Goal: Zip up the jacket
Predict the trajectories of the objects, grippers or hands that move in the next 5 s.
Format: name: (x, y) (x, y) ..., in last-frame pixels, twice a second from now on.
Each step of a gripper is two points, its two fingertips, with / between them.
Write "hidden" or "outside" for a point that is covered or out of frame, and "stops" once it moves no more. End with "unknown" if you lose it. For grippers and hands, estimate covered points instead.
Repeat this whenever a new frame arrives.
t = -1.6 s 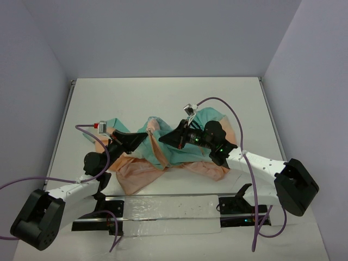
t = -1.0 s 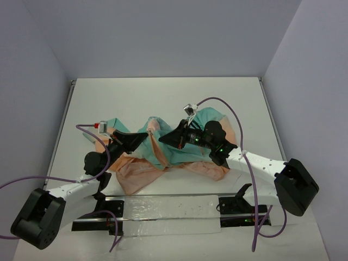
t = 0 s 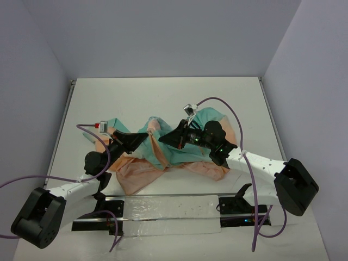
robot's left gripper: (147, 133)/(147, 133) (147, 133)/(147, 133) (148, 133)/(148, 133) (148, 134)/(148, 134) (149, 134)/(149, 134) (149, 134)/(149, 134) (150, 135)/(150, 135) (151, 136)/(151, 136) stops

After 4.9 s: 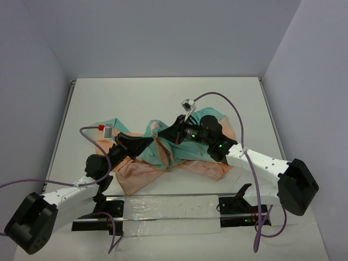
robot's left gripper: (152, 137)/(152, 137) (154, 139)/(154, 139) (160, 144)/(160, 144) (163, 148)/(163, 148) (164, 148)/(164, 148) (164, 148)/(164, 148) (165, 148)/(165, 148) (164, 146)/(164, 146) (164, 145)/(164, 145) (163, 145)/(163, 145) (155, 134)/(158, 141)
robot's right gripper: (158, 133)/(158, 133) (159, 137)/(162, 134) (162, 141)/(167, 136) (170, 146)/(173, 141) (171, 151)/(171, 146) (169, 150)/(170, 147) (169, 149)/(169, 147) (169, 146)/(169, 146) (169, 143)/(169, 143) (169, 138)/(169, 138) (169, 133)/(169, 133)

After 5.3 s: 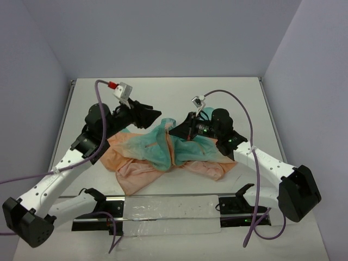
robot's left gripper: (153, 108)/(161, 112) (157, 122)/(163, 129) (158, 132)/(162, 140) (153, 126)/(164, 137) (159, 129)/(168, 136) (162, 136)/(169, 142) (163, 133)/(168, 139) (163, 134)/(169, 139) (164, 135)/(170, 140) stops
robot's right gripper: (169, 131)/(169, 131) (170, 135)/(170, 135) (167, 140)/(167, 140) (166, 135)/(166, 135) (168, 137)/(168, 137) stops

